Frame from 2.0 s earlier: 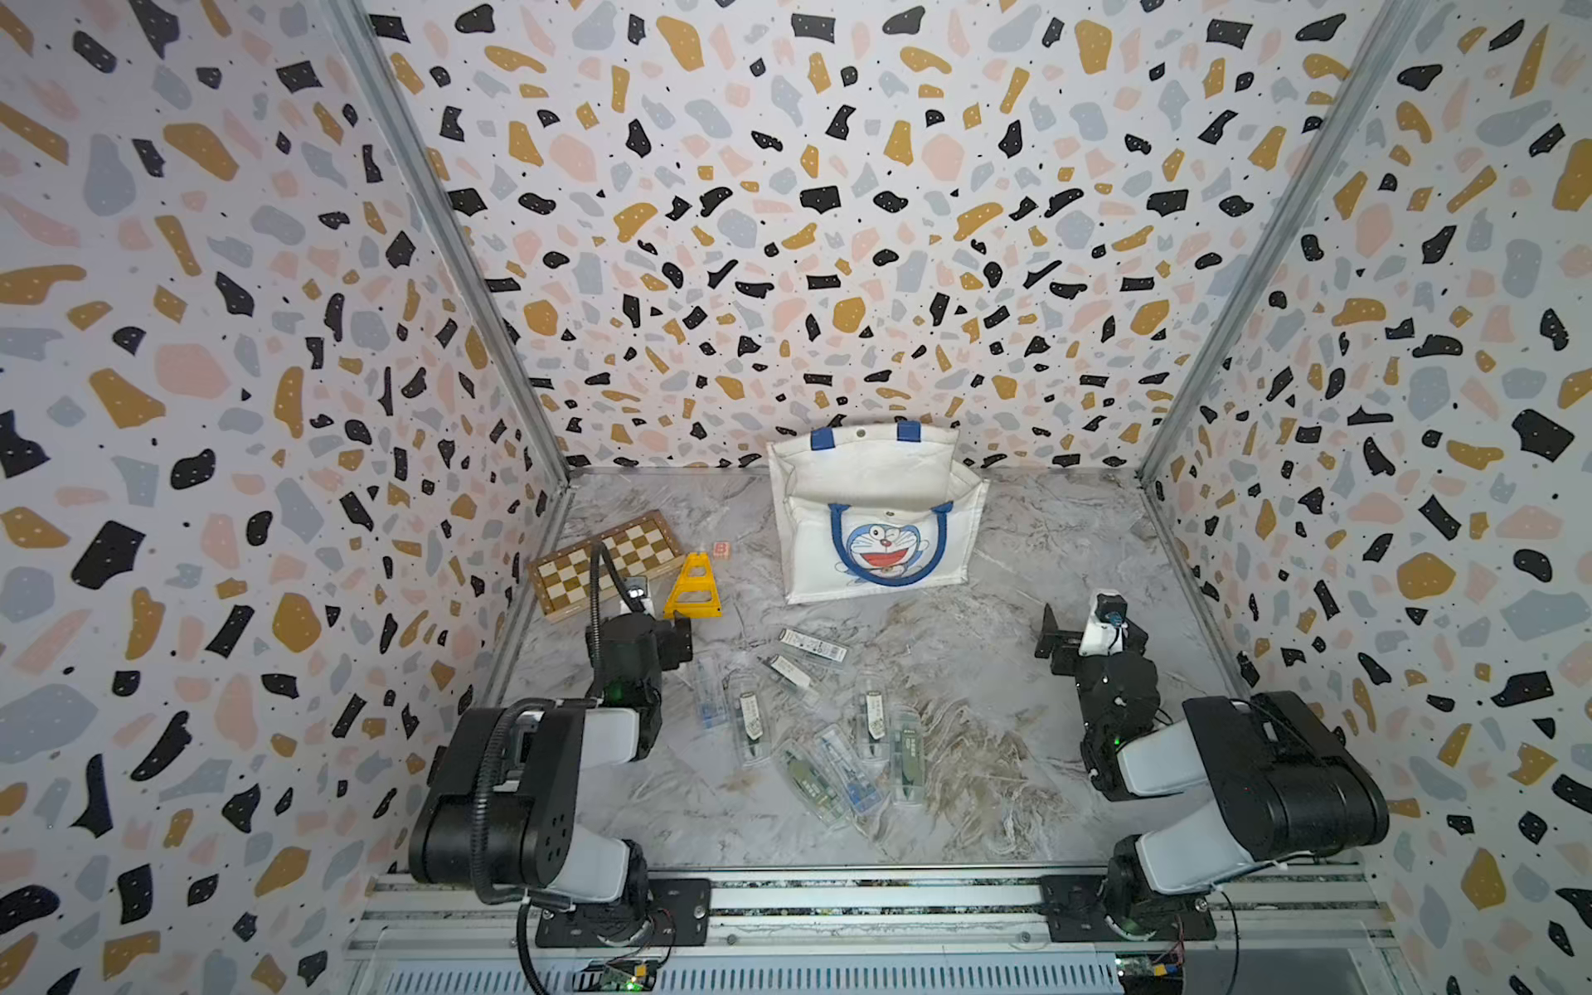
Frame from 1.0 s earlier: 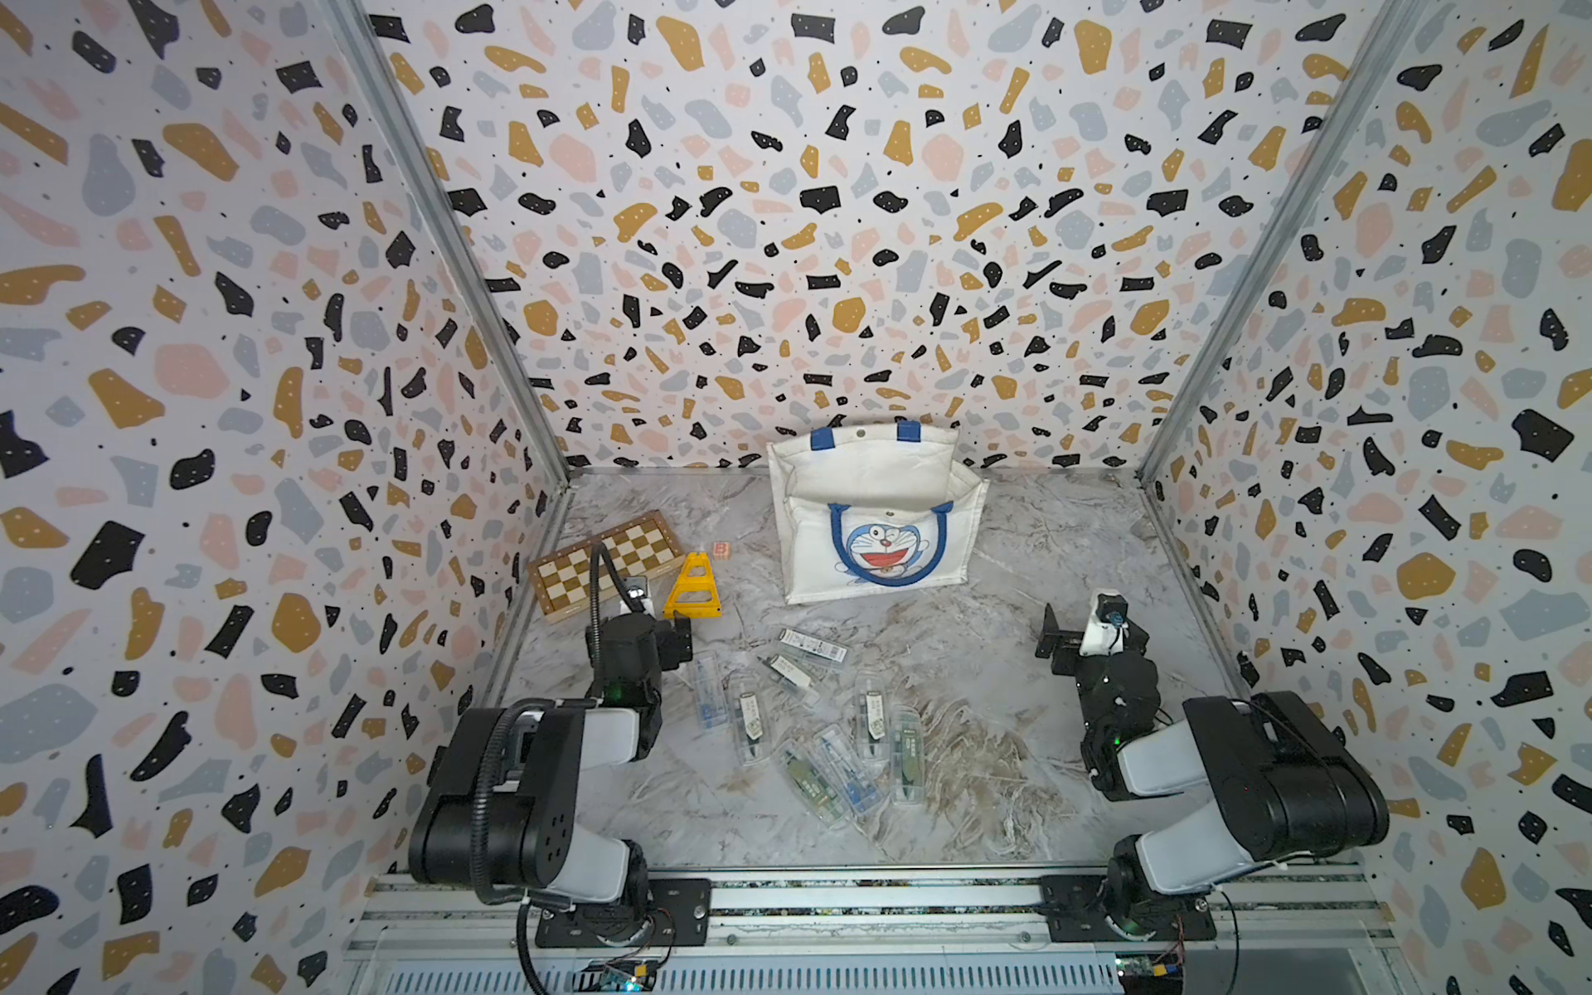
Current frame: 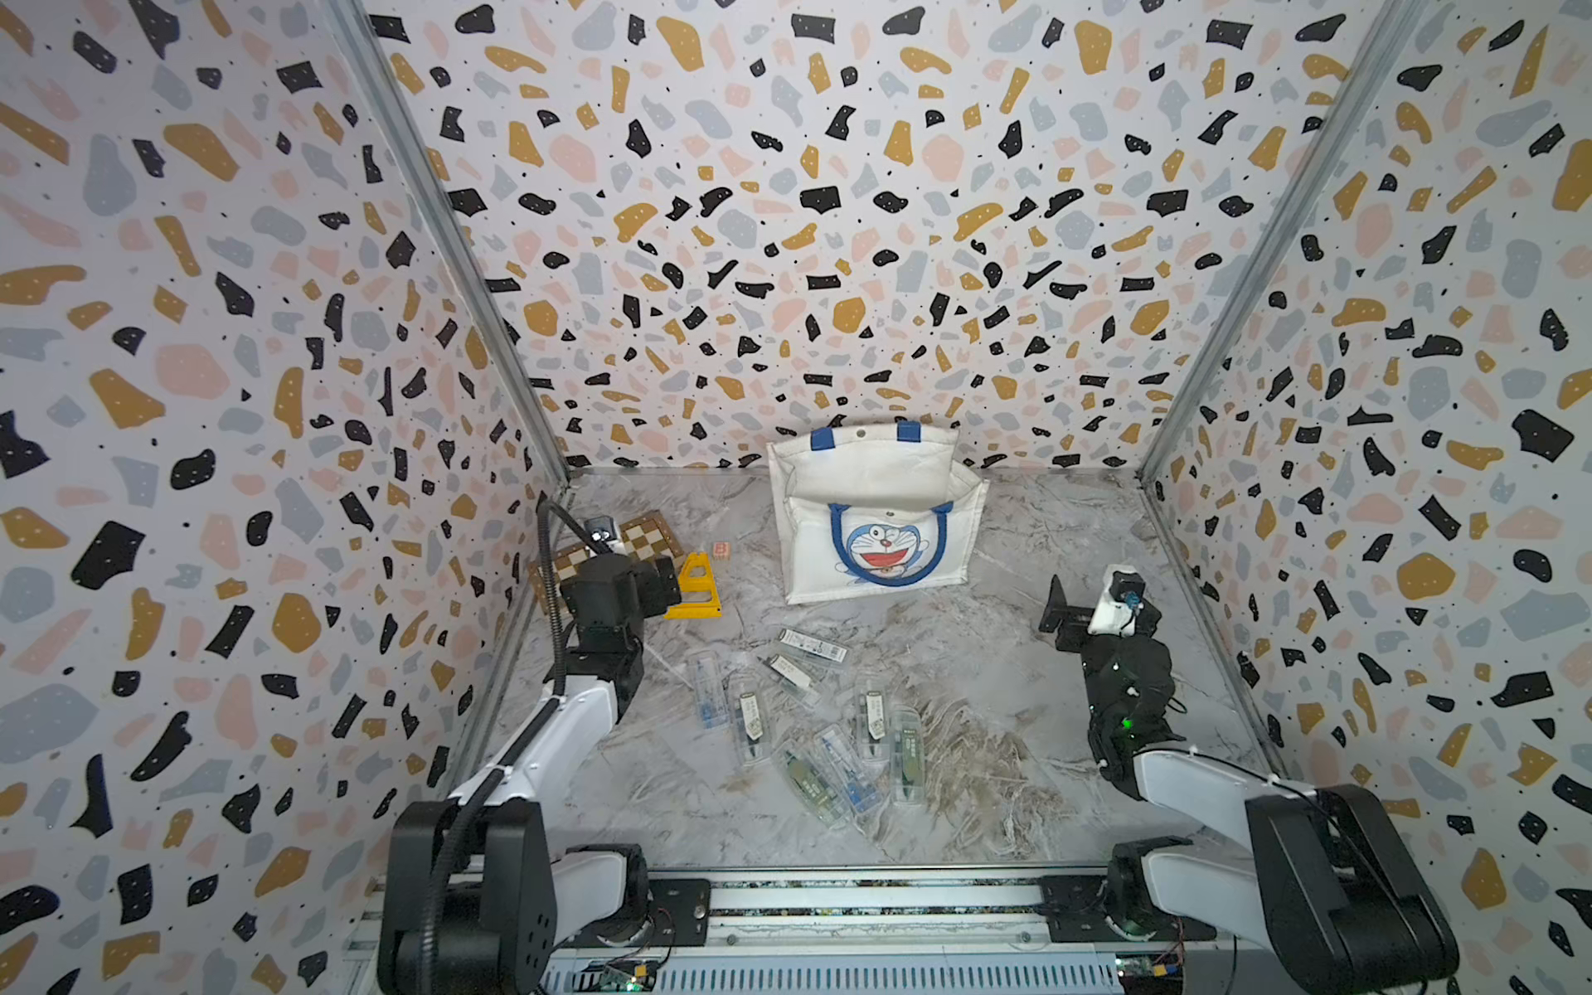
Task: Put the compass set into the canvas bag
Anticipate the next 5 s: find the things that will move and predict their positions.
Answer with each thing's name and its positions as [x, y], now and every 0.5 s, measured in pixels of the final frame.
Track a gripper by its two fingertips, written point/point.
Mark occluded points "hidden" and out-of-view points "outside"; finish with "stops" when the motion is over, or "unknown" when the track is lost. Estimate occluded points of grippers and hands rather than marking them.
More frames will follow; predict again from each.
clear compass case with blue insert: [706, 694] [706, 694] [706, 694] hidden hidden hidden hidden [831, 669] [847, 631] [875, 548] [913, 458]
robot's left gripper: [595, 575]/[660, 560] [655, 659]/[708, 640] [676, 700]/[721, 687] [685, 709]/[725, 699] [695, 704]/[718, 698] [745, 666]/[768, 668] [814, 685]/[832, 699] [823, 682]/[841, 698] [818, 677]/[841, 697] [785, 651]/[823, 670] [763, 656]/[802, 666]
robot's right gripper: [1057, 579]/[1124, 586] [971, 595]/[1030, 593] [928, 657]/[981, 645] [920, 665]/[971, 652] [915, 664]/[964, 651] [895, 643]/[934, 630] [862, 654]/[883, 641] [841, 656]/[854, 651] [846, 654]/[852, 652] [876, 569]/[884, 565] [924, 429]/[935, 427]

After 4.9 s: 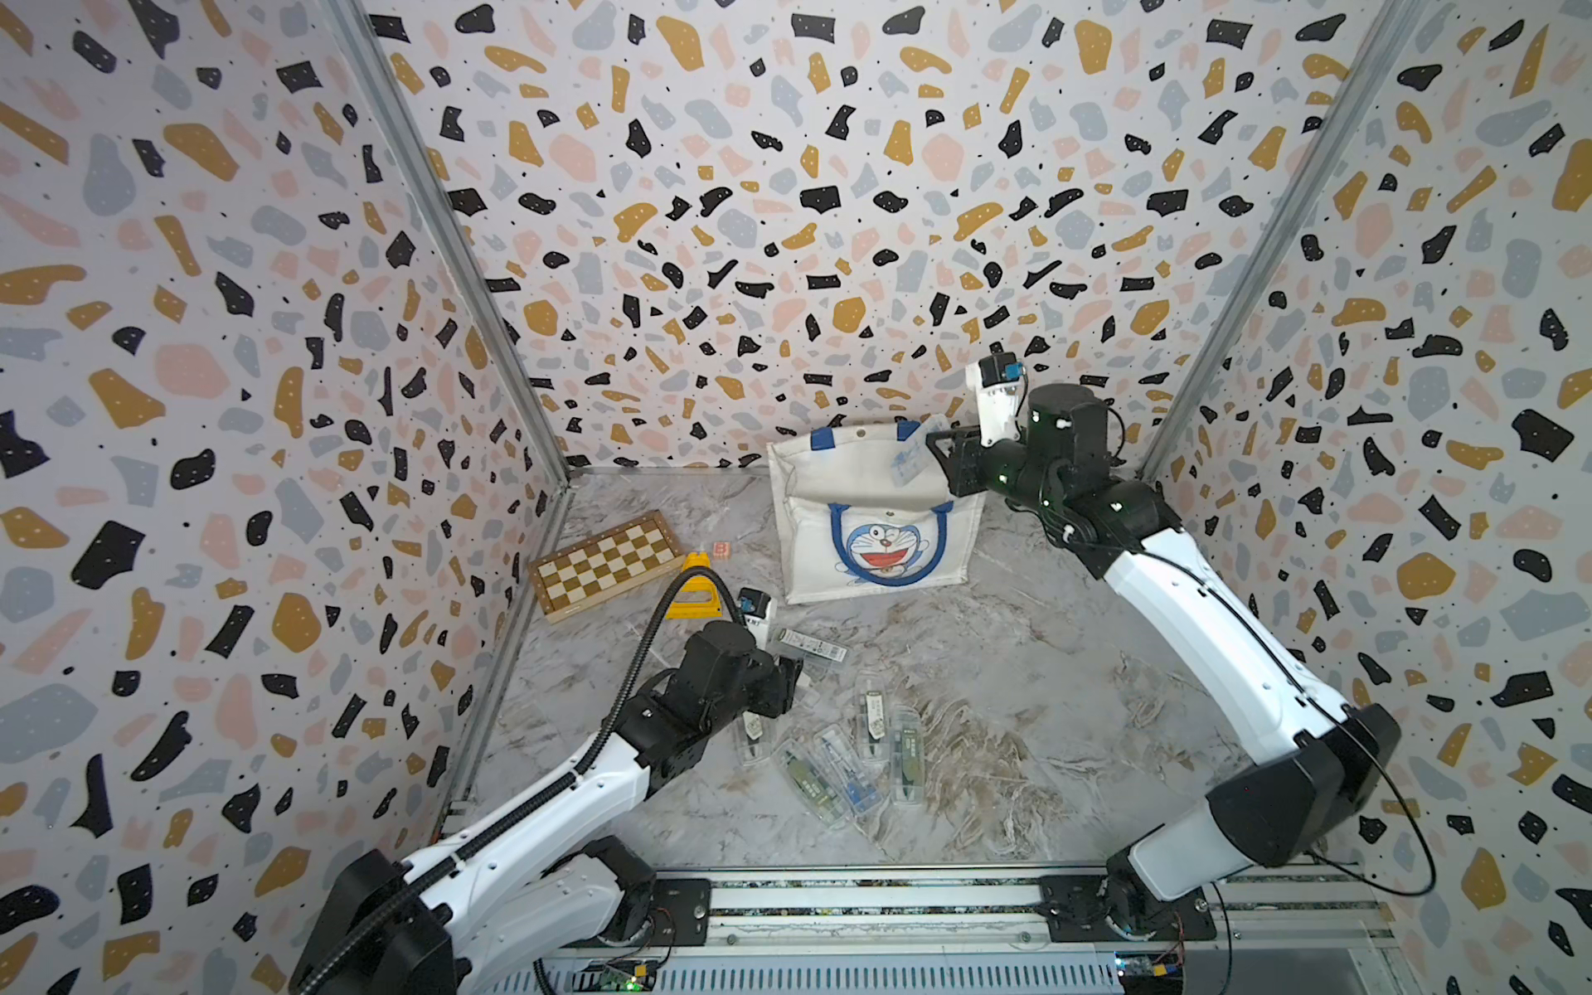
clear compass case with white label: [749, 721] [749, 721] [749, 721] [749, 721] [749, 721] [749, 721] hidden hidden hidden hidden [811, 657]
robot's left gripper: [763, 653]/[802, 663] [761, 666]/[800, 672] [756, 667]/[795, 673] [753, 668]/[793, 674] [733, 679]/[774, 682] [717, 692]/[763, 691] [725, 715]/[772, 713] [725, 722]/[766, 719] [728, 721]/[757, 717] [755, 698]/[781, 699] [793, 679]/[816, 691]
robot's right gripper: [925, 440]/[937, 438] [907, 458]/[918, 456] [902, 499]/[912, 497] [898, 501]/[912, 498] [889, 473]/[913, 468] [919, 432]/[949, 425] [928, 546]/[956, 537] [905, 574]/[932, 563] [898, 578]/[926, 566] [890, 583]/[919, 570] [836, 643]/[858, 627]

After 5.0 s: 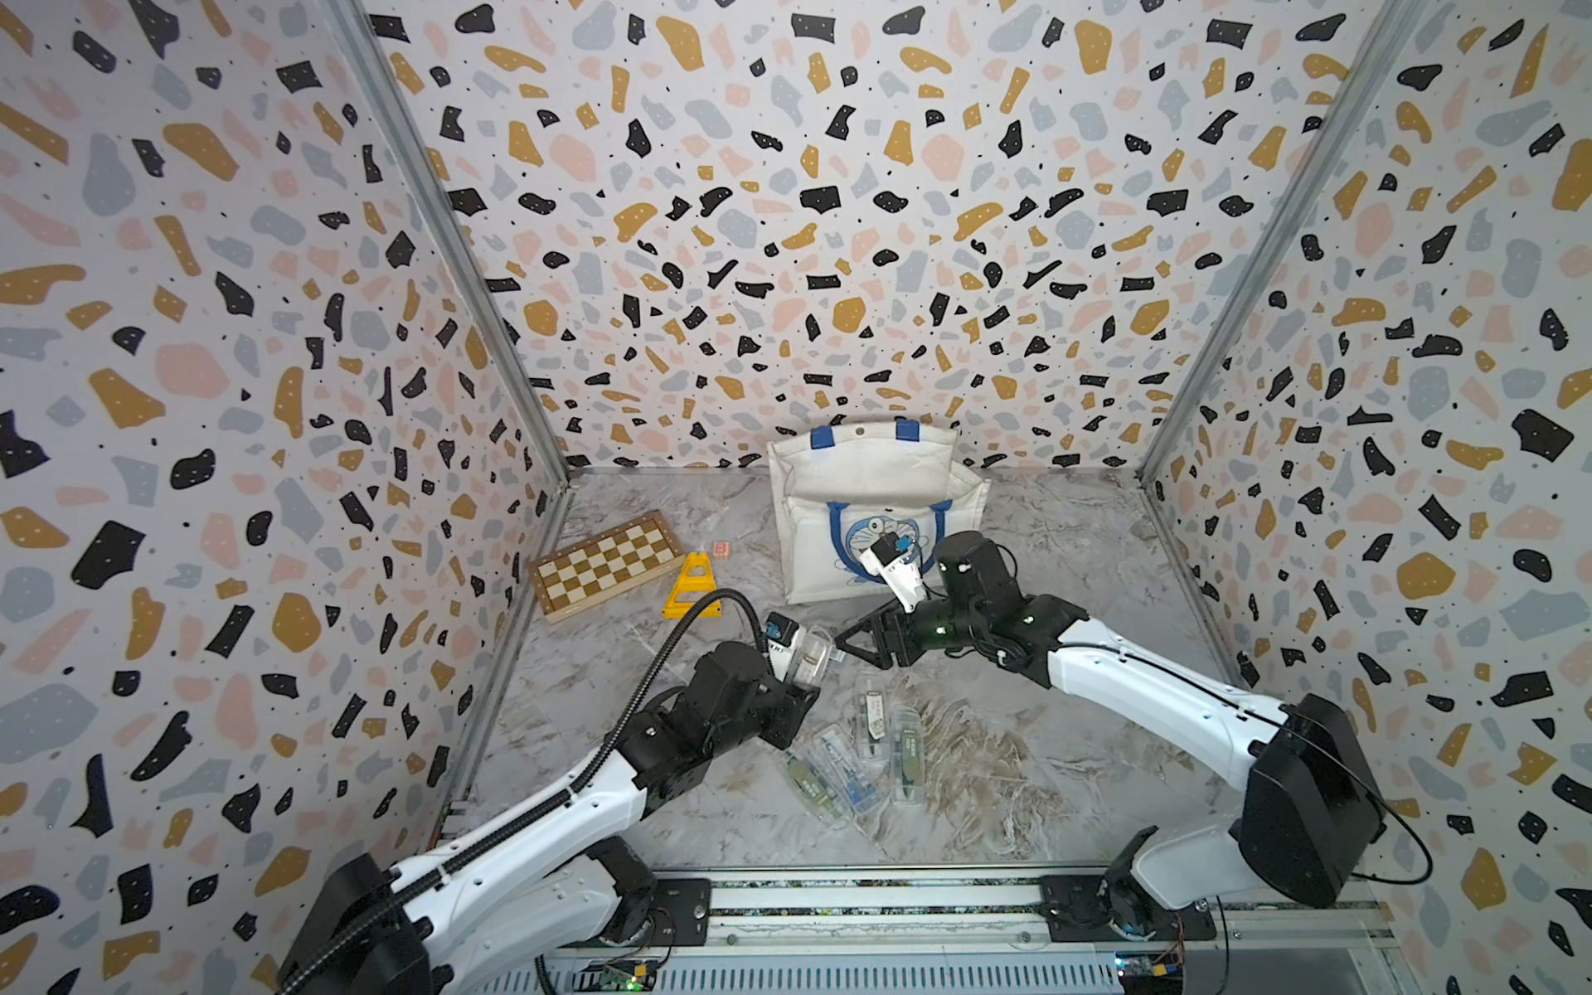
clear compass case with white label: [811, 657] [811, 659] [811, 659] [817, 651] [840, 575] [898, 440] hidden hidden hidden hidden hidden
robot's right gripper: [835, 643]/[858, 628] [817, 663]/[834, 653] [814, 664]/[824, 658] [813, 661]/[818, 658] [846, 569]/[853, 565] [907, 420]/[917, 418] [881, 466]/[891, 464] [882, 487]/[891, 486] [879, 500]/[895, 497] [879, 498]/[898, 495] [908, 430]/[933, 425]

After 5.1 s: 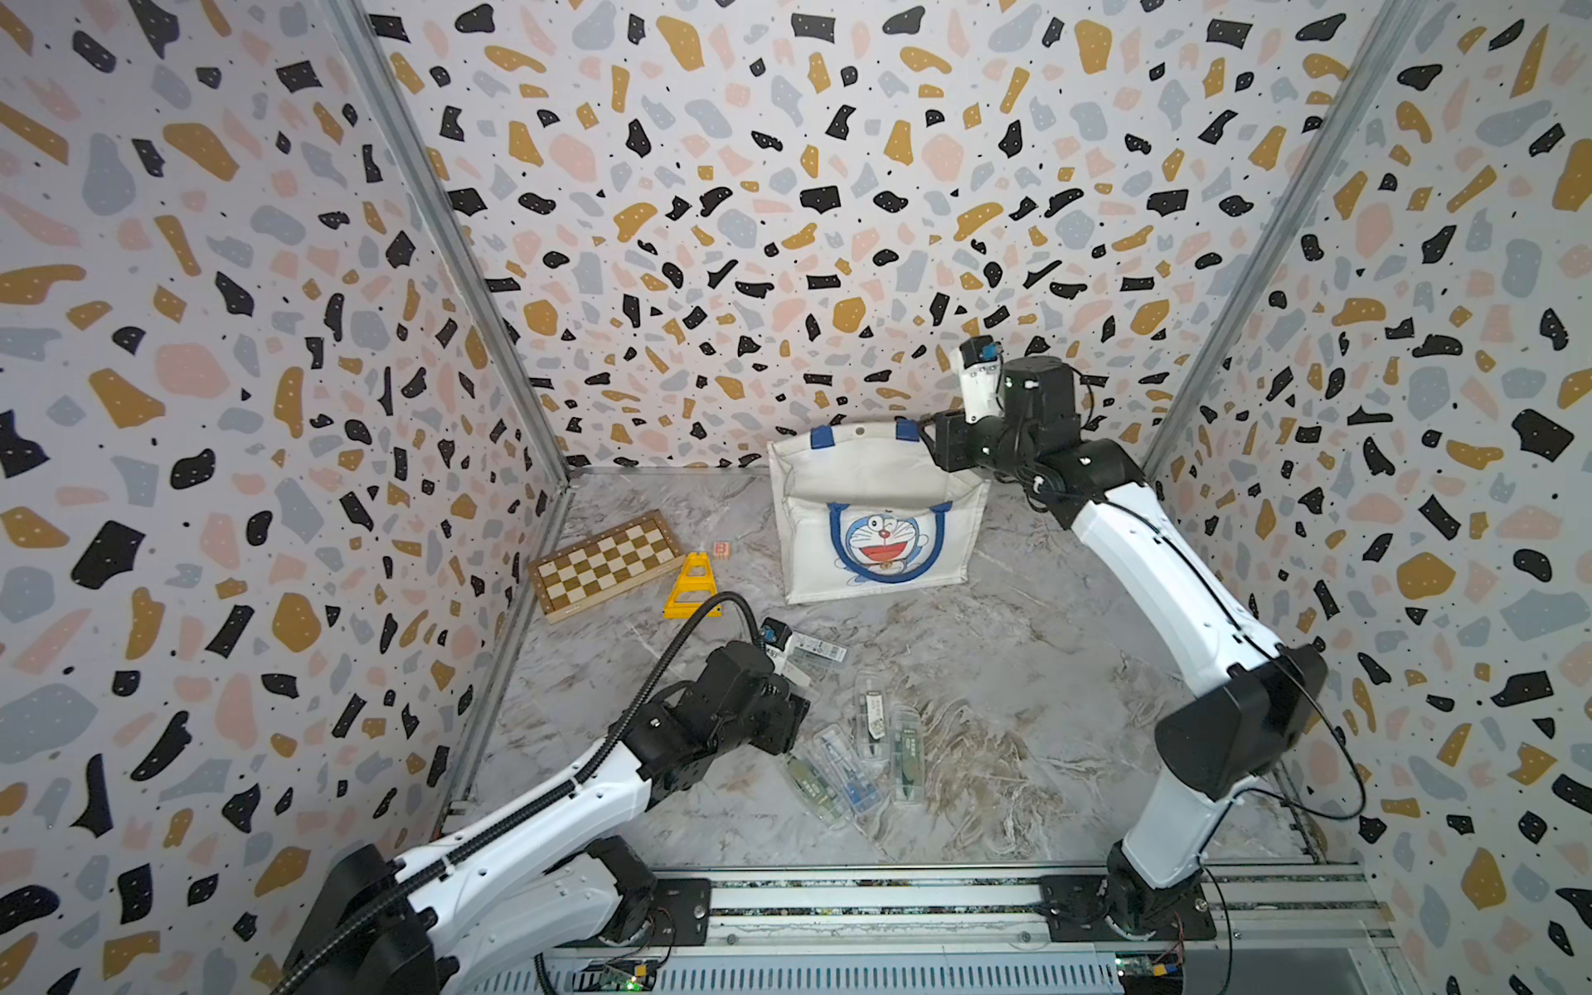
robot's left gripper: [770, 690]/[808, 707] [753, 688]/[795, 694] [750, 699]/[794, 691] [776, 688]/[818, 676] [784, 695]/[824, 680] [773, 701]/[812, 686] [776, 690]/[820, 676] [781, 701]/[825, 688] [784, 701]/[818, 691] [781, 703]/[806, 696] [802, 693]/[826, 698]
robot's right gripper: [917, 427]/[943, 422] [946, 584]/[972, 579] [931, 651]/[954, 642] [930, 648]/[955, 638] [927, 655]/[951, 645] [926, 657]/[951, 647] [926, 658]/[951, 648] [926, 657]/[952, 648] [926, 657]/[952, 648] [923, 660]/[950, 651] [904, 636]/[933, 627]

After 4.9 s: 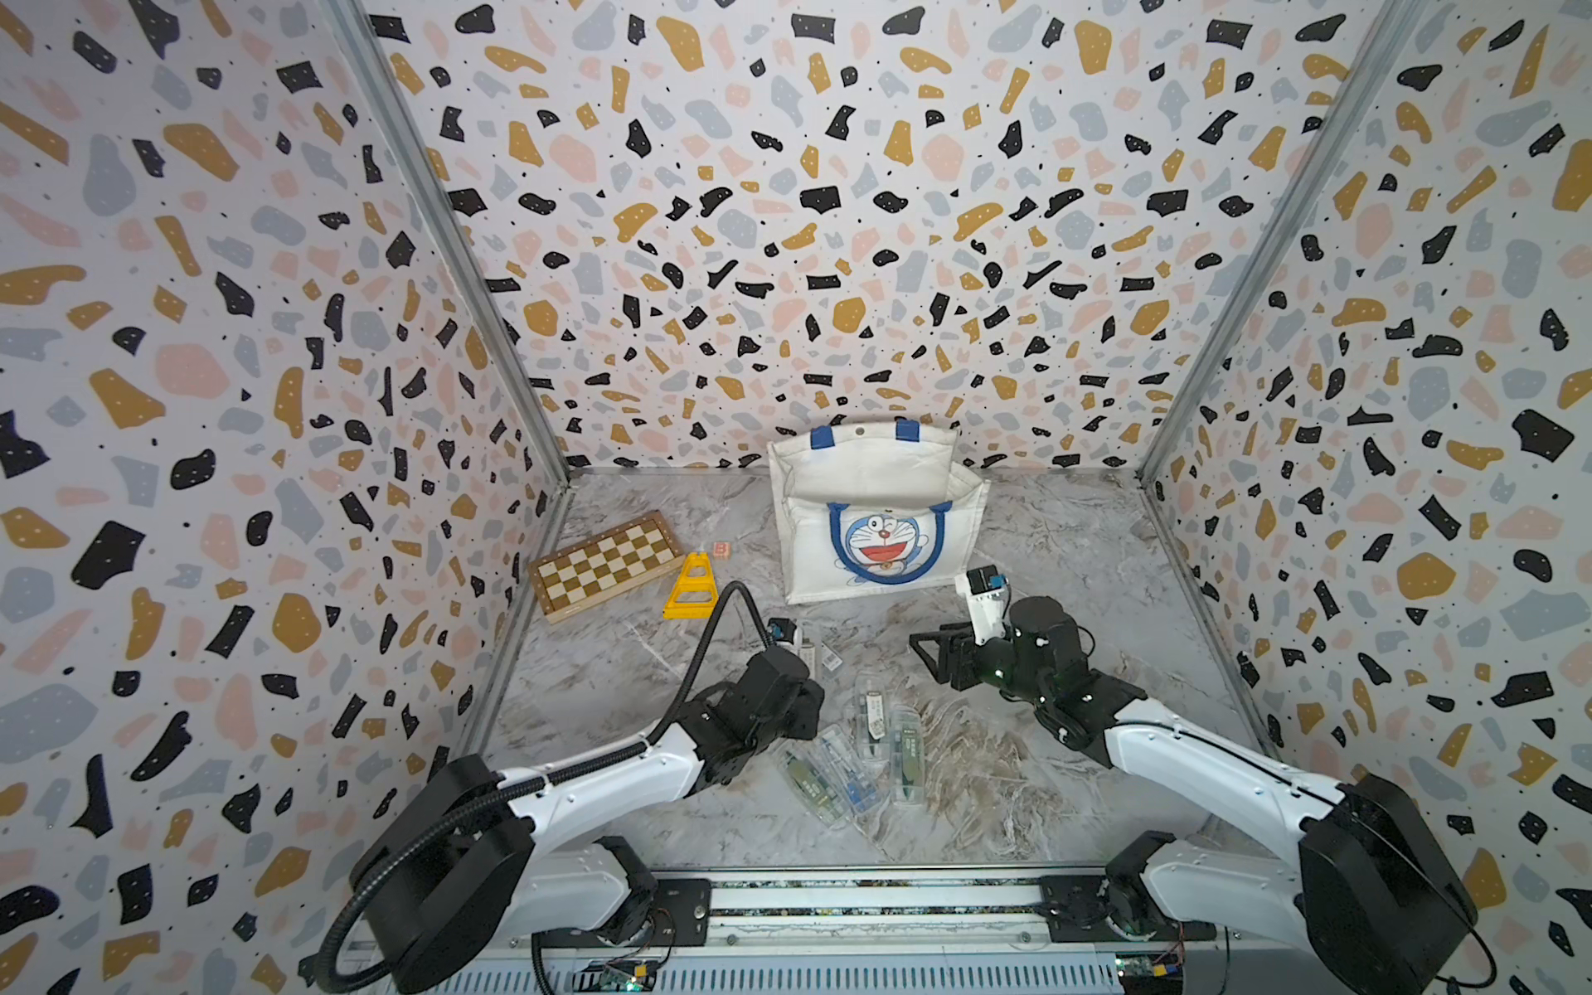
clear compass case with white label: hidden hidden [846, 682] [844, 699] [843, 709] hidden hidden [846, 664] [846, 662] [848, 655] [877, 553]
robot's left gripper: [797, 692]/[821, 694] [832, 693]/[852, 708] [835, 695]/[854, 710] [840, 699]/[847, 704] [827, 697]/[850, 713] [806, 719]/[843, 737] [818, 718]/[842, 727] [831, 689]/[853, 705] [834, 683]/[856, 700] [825, 681]/[854, 703] [787, 658]/[822, 675]
robot's right gripper: [910, 640]/[938, 631] [861, 642]/[885, 636] [847, 654]/[862, 652] [850, 656]/[857, 656] [855, 654]/[860, 654] [884, 646]/[894, 645] [893, 650]/[904, 649] [864, 654]/[879, 653] [855, 660]/[861, 661] [856, 657]/[862, 658] [891, 533]/[899, 530]

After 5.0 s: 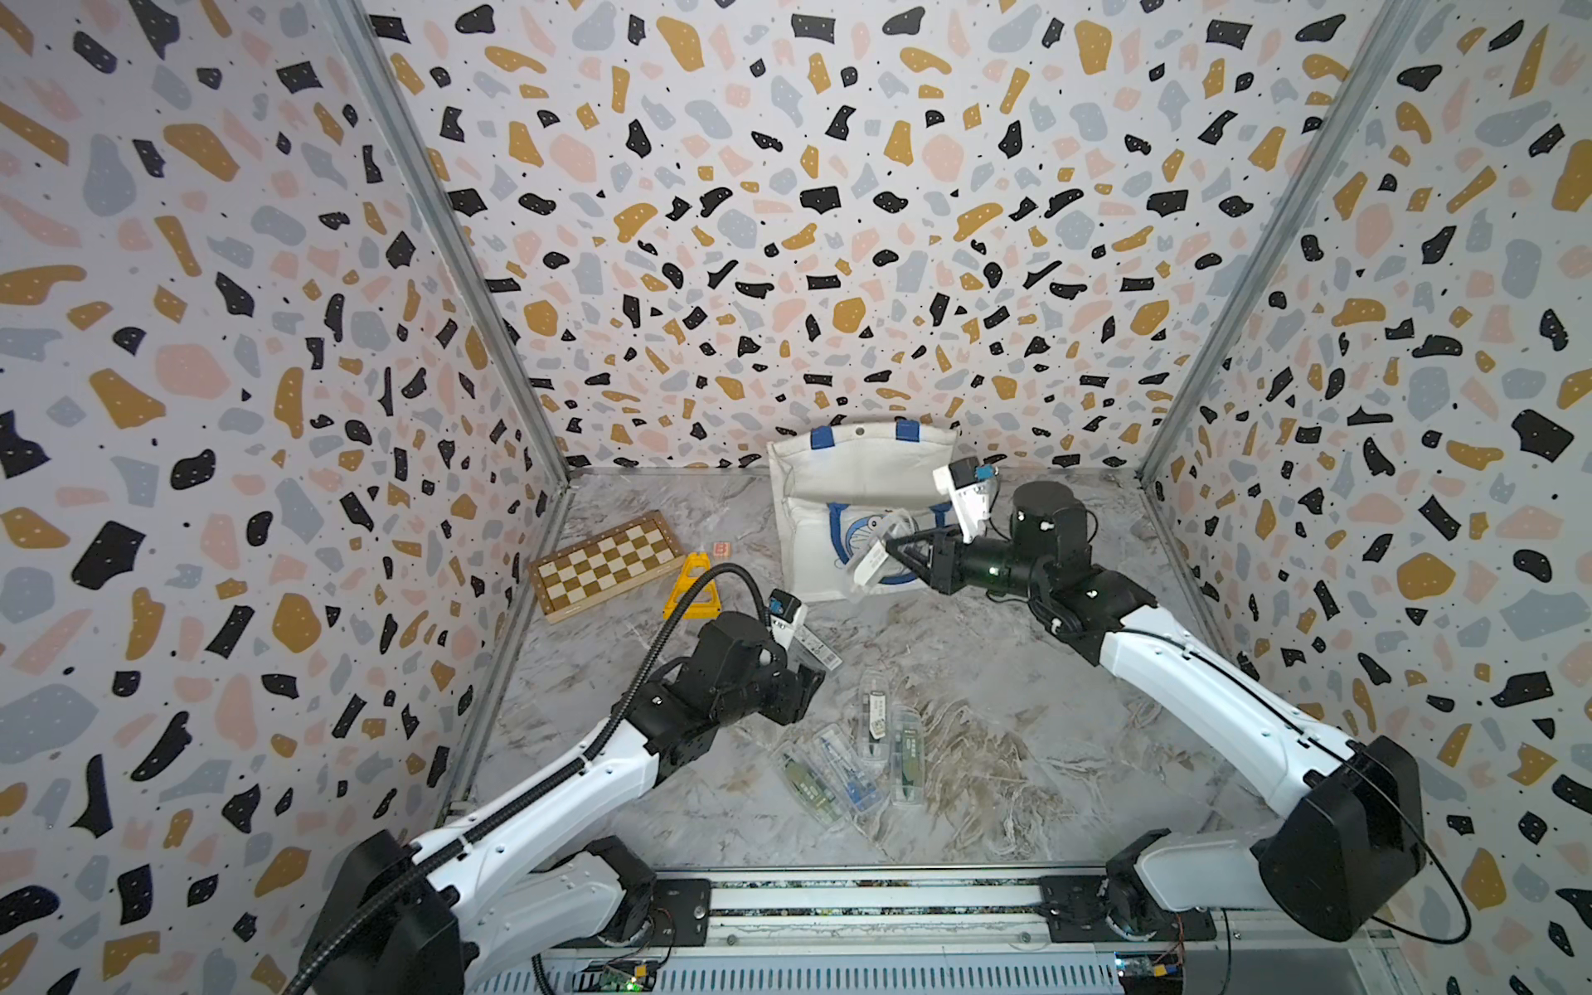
clear compass case with white label: [876, 557] [893, 495] hidden hidden hidden hidden hidden hidden hidden hidden hidden
robot's left gripper: [790, 660]/[825, 677] [776, 658]/[812, 670] [771, 670]/[807, 679] [772, 681]/[809, 689] [768, 682]/[807, 689] [766, 686]/[807, 688] [780, 658]/[825, 656] [795, 650]/[842, 642] [795, 666]/[836, 656] [800, 666]/[825, 659] [813, 671]/[838, 674]
robot's right gripper: [888, 545]/[895, 542] [915, 423]/[926, 422] [892, 473]/[902, 472] [886, 492]/[899, 490] [880, 470]/[904, 466] [942, 507]/[973, 501] [952, 641]/[981, 638] [947, 636]/[976, 633] [946, 640]/[975, 637] [945, 640]/[974, 636] [923, 639]/[953, 634]

